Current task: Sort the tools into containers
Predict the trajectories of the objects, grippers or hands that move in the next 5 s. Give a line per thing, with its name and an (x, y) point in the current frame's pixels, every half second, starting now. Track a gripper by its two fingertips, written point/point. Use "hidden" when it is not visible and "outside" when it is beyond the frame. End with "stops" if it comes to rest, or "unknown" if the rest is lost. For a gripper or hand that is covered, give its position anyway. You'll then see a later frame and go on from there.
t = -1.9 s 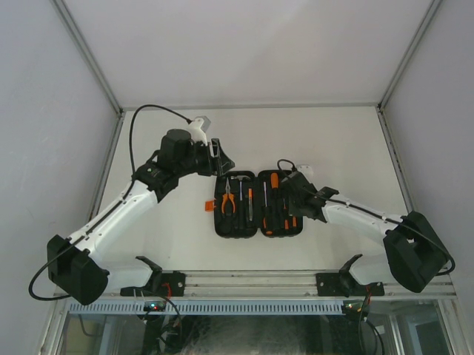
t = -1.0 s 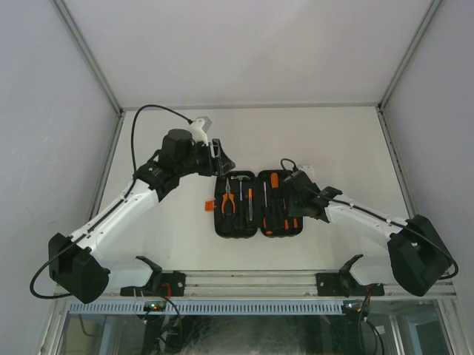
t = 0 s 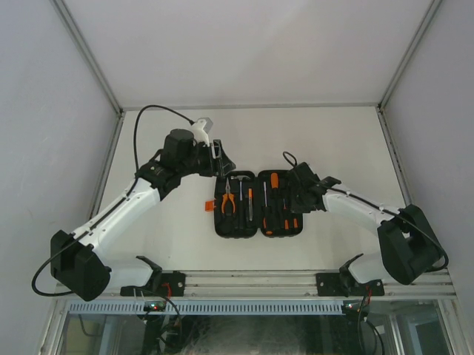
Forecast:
robot's left gripper: (221, 164)/(234, 165) (221, 164)/(234, 165) (220, 164)/(233, 165) (203, 164)/(216, 162) (197, 189)/(211, 185) (199, 191)/(210, 188) (201, 197)/(212, 194) (208, 189)/(217, 186) (204, 196)/(211, 193) (198, 205)/(206, 201) (202, 206)/(209, 203)
robot's right gripper: (294, 211)/(296, 211) (294, 211)/(295, 211) (293, 213)/(293, 213) (287, 201)/(292, 201) (292, 190)/(303, 190) (291, 194)/(300, 195) (289, 197)/(297, 198) stops

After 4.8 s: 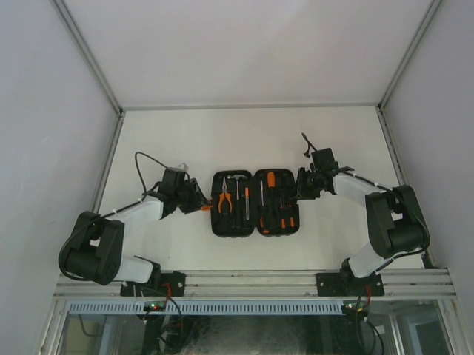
black tool case with orange latch: (256, 203) (256, 200) (256, 198) (248, 196) (244, 197) (243, 197) (244, 197) (244, 197) (241, 200) stops
robot's left gripper: (201, 206)/(209, 203) (203, 205)/(210, 202) (204, 203)/(211, 201) (205, 203)/(212, 200) (209, 205)/(215, 203) (209, 206)/(215, 203) (209, 206)/(215, 204) (209, 206)/(215, 204) (209, 206)/(215, 204) (206, 205)/(214, 203) (204, 202)/(216, 197)
robot's right gripper: (292, 197)/(295, 197) (289, 189)/(294, 189) (284, 184)/(291, 184) (263, 173)/(270, 172) (241, 176)/(247, 174) (234, 177)/(241, 176) (239, 175)/(248, 173) (236, 177)/(244, 175) (237, 172)/(247, 169) (249, 178)/(269, 174) (244, 196)/(263, 194)

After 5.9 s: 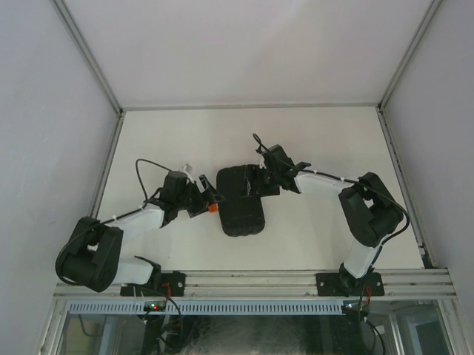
robot's left gripper: (209, 208)/(224, 199) (204, 210)/(214, 203) (206, 210)/(212, 206) (208, 206)/(213, 203) (211, 201)/(215, 199) (211, 204)/(215, 202) (211, 203)/(215, 200) (211, 204)/(214, 201) (213, 206)/(216, 204) (214, 201)/(216, 199) (209, 200)/(210, 199)

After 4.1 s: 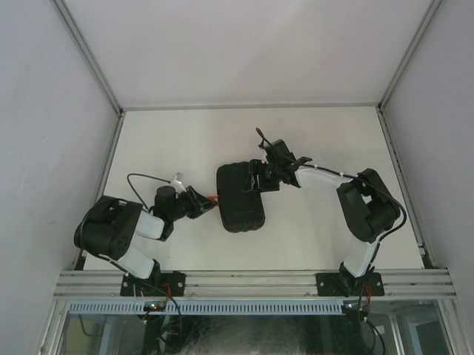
robot's left gripper: (214, 204)/(216, 202) (214, 201)/(216, 200) (208, 200)/(209, 200) (208, 200)/(210, 199) (209, 198)/(212, 196) (210, 197)/(213, 196) (212, 196)/(216, 193) stops

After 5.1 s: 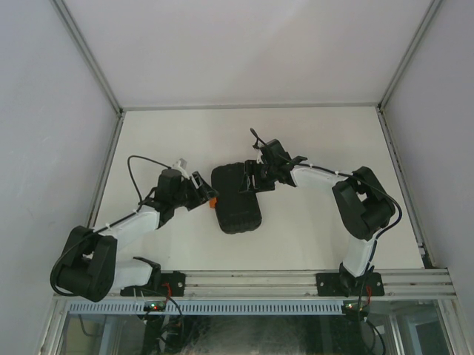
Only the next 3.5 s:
robot's left gripper: (207, 199)/(218, 193) (211, 202)/(221, 196) (213, 201)/(223, 195) (217, 197)/(226, 191) (212, 200)/(223, 192) (178, 175)/(198, 164) (132, 174)/(156, 162) (107, 199)/(131, 183)
robot's right gripper: (242, 192)/(254, 191) (242, 192)/(254, 191) (242, 192)/(254, 191) (243, 190)/(256, 190) (245, 189)/(258, 188) (258, 157)/(281, 154) (307, 150)/(335, 152) (321, 176)/(349, 181)

